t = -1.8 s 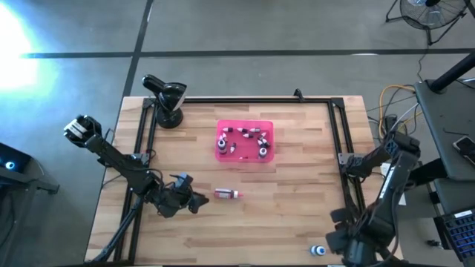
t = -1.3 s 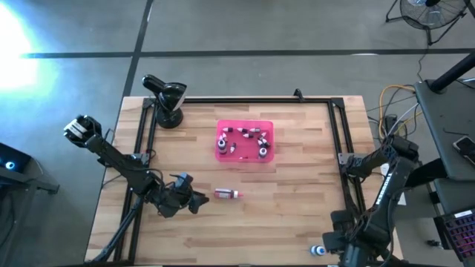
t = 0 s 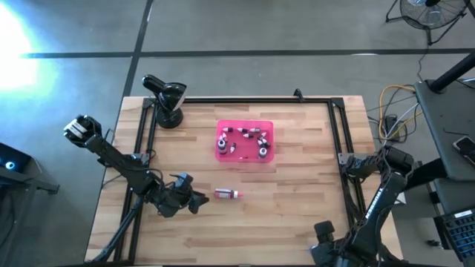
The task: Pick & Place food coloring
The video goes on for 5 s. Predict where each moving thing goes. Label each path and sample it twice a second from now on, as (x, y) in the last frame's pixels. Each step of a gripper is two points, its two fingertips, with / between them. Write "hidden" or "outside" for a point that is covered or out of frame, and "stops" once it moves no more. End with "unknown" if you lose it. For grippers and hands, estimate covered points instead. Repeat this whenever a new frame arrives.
blue food coloring bottle: (318, 251) hidden hidden hidden (304, 224) hidden hidden hidden hidden hidden hidden
robot's right gripper: (325, 262)/(319, 247) (322, 258)/(319, 246) (322, 257)/(319, 246) (322, 254)/(320, 246) (315, 243)/(314, 237) (281, 186)/(282, 180) (254, 137)/(256, 132) (246, 140)/(248, 135) (245, 142)/(247, 138) (246, 139)/(248, 134) (245, 139)/(250, 130)

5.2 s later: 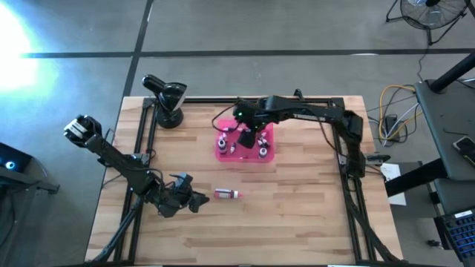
pink food coloring bottle: (228, 194) (228, 194) (228, 194) (228, 194) (233, 193) (259, 190) (286, 187) (308, 189) (317, 194) (317, 196) hidden
robot's right gripper: (245, 136)/(251, 126) (250, 174)/(250, 161) (239, 199)/(239, 186) (236, 201)/(237, 190) (233, 201)/(234, 191) (238, 197)/(238, 192) (280, 188)/(282, 185) (312, 197)/(315, 193) (323, 200)/(327, 195) (313, 198)/(317, 188) (320, 197)/(319, 183)

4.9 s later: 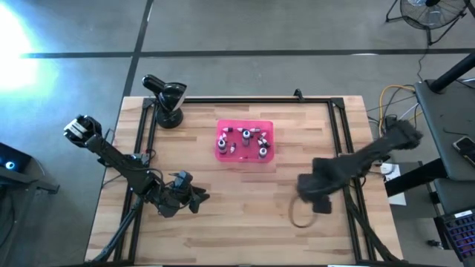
robot's right gripper: (315, 196)/(316, 183) (325, 198)/(324, 185) (320, 199)/(319, 187) (320, 198)/(321, 189) (319, 199)/(319, 192) (320, 199)/(321, 192) (320, 199)/(321, 192) (309, 188)/(311, 184) (282, 146)/(285, 141) (258, 144)/(260, 139) (250, 151)/(252, 147)

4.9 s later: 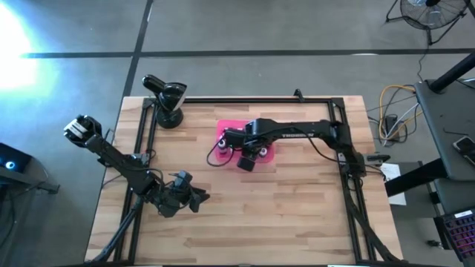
robot's left gripper: (206, 192)/(210, 196) (206, 193)/(209, 196) (206, 193)/(209, 196) (206, 193)/(209, 196) (206, 192)/(210, 196) (207, 193)/(211, 195) (212, 191)/(215, 195) (214, 189)/(216, 193) (211, 176)/(211, 184) (208, 169)/(205, 176) (190, 153)/(187, 160)
robot's right gripper: (250, 152)/(252, 147) (250, 152)/(253, 148) (251, 150)/(255, 141) (269, 149)/(272, 137) (303, 154)/(308, 146) (307, 168)/(304, 159) (319, 171)/(311, 160) (315, 162)/(309, 151) (306, 163)/(302, 154) (302, 167)/(299, 157) (301, 167)/(299, 158)

